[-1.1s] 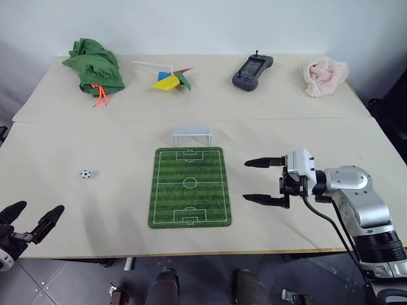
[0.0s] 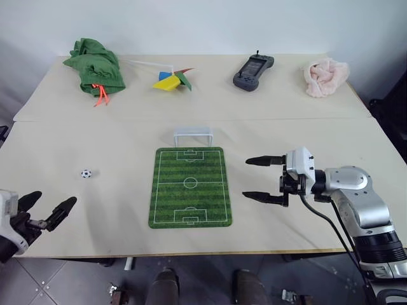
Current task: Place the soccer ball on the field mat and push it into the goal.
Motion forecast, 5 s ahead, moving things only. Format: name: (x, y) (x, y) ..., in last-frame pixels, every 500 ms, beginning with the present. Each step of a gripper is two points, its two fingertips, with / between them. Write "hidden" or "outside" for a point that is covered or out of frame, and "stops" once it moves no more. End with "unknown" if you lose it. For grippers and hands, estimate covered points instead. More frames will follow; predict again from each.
small black and white soccer ball: (86, 174) (86, 174) (86, 174) (86, 174) (86, 174) (85, 174) (141, 177) (184, 185) (193, 203) (195, 212) (194, 213)
left gripper: (41, 192)/(76, 198) (52, 182)/(85, 188) (63, 174)/(93, 180) (73, 166)/(100, 173) (79, 170)/(95, 173) (86, 172)/(94, 174) (142, 172)/(148, 182) (188, 180)/(189, 192) (197, 197)/(196, 210) (199, 208)/(197, 220) (200, 207)/(197, 222)
right gripper: (245, 162)/(242, 193) (246, 162)/(241, 193) (246, 163)/(240, 194) (246, 163)/(239, 195) (247, 161)/(239, 193) (247, 161)/(239, 192) (256, 180)/(254, 213) (258, 183)/(254, 217) (259, 182)/(253, 216) (258, 181)/(251, 215) (256, 180)/(250, 213)

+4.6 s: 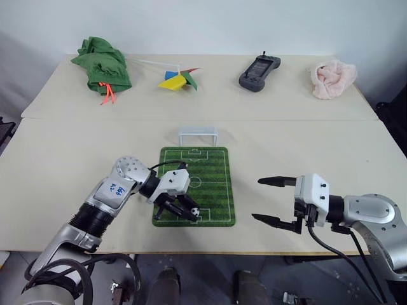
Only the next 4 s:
small black and white soccer ball: (195, 212) (193, 213) (192, 214) (191, 214) (191, 214) (191, 214) (191, 214) (192, 206) (196, 164)
left gripper: (199, 208)/(197, 220) (200, 206)/(197, 223) (202, 205)/(196, 226) (201, 198)/(196, 224) (195, 210)/(192, 227) (188, 227)/(187, 234) (188, 237)/(187, 243) (193, 220)/(193, 225) (202, 181)/(202, 186)
right gripper: (258, 181)/(251, 214) (256, 179)/(250, 213) (254, 177)/(248, 211) (254, 176)/(247, 209) (251, 185)/(248, 220) (248, 197)/(248, 235) (248, 197)/(247, 235) (248, 197)/(247, 236) (251, 185)/(247, 222)

